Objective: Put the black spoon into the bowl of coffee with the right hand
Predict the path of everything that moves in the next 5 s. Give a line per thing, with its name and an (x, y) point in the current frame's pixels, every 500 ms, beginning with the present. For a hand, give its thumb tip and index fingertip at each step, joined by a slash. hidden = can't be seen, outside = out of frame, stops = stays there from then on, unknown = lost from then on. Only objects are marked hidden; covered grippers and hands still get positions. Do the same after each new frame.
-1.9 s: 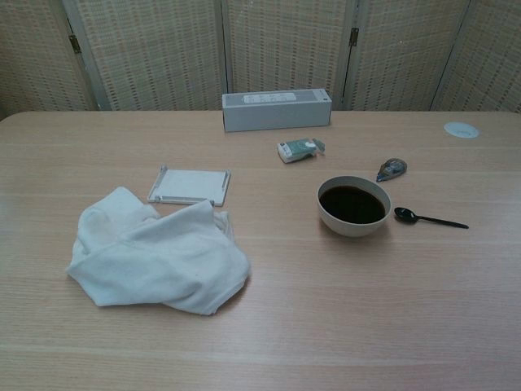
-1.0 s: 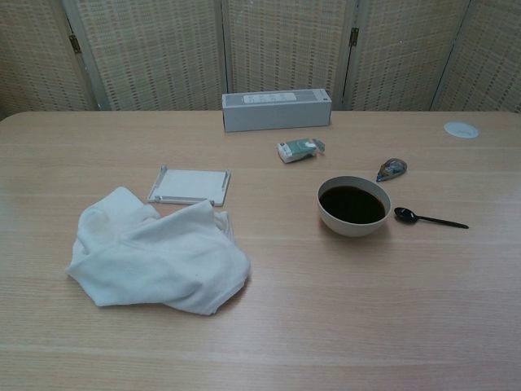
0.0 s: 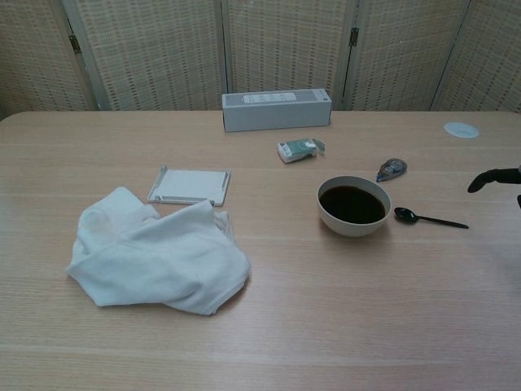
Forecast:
black plastic spoon: (428, 218) (428, 218) (424, 216) (409, 210) (408, 217) (409, 222) (425, 227) (439, 231) (440, 231) (447, 236) (452, 241)
right robot hand: (519, 200)/(469, 191) (467, 216)/(423, 207) (437, 223)/(400, 217) (445, 226)/(406, 226) (462, 226)/(423, 225) (470, 232)/(432, 230) (490, 234)/(452, 234) (509, 227)/(469, 228) (510, 231)/(469, 231) (514, 236)/(475, 236) (508, 224)/(466, 222)

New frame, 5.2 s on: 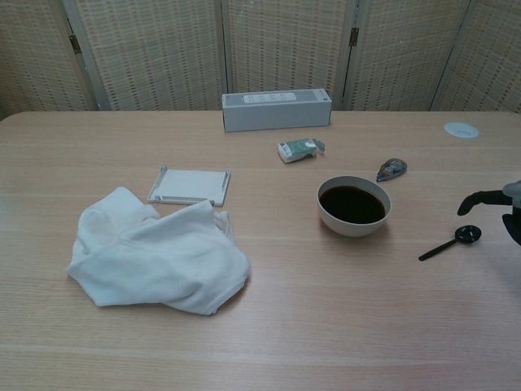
black plastic spoon: (453, 242) (453, 242) (453, 242) (453, 242) (453, 242) (453, 242) (453, 242) (453, 242) (453, 242) (454, 238) (459, 226)
right robot hand: (504, 217)/(459, 214) (497, 192)/(447, 189) (496, 195)/(448, 196) (493, 216)/(447, 203) (487, 253)/(449, 211) (462, 250)/(442, 233) (448, 252)/(438, 239) (445, 255)/(435, 244) (442, 255)/(435, 247) (443, 247)/(439, 245) (449, 234)/(445, 234)

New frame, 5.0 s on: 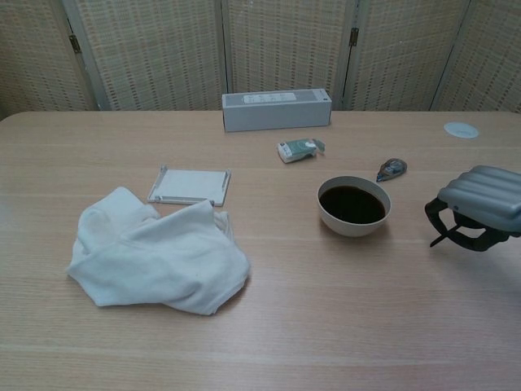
black plastic spoon: (459, 226) (451, 183) (379, 177) (337, 179) (327, 187) (345, 191) (336, 182) (342, 192) (346, 187) (337, 192) (343, 200)
right robot hand: (449, 234)/(445, 234) (439, 186)/(435, 186) (373, 172)/(368, 171) (333, 172)/(328, 171) (319, 182)/(314, 181) (339, 185)/(335, 185) (329, 175)/(324, 176) (336, 186)/(331, 186) (340, 180)/(335, 180) (330, 185)/(325, 184) (342, 190)/(332, 180)

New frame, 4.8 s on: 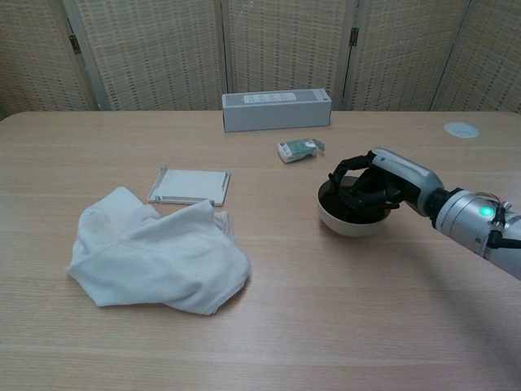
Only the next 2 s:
black plastic spoon: (344, 197) (342, 205) (343, 209) stops
right robot hand: (339, 191)/(334, 189) (345, 187)/(329, 166) (385, 174)/(362, 135) (482, 154)/(449, 106) outside

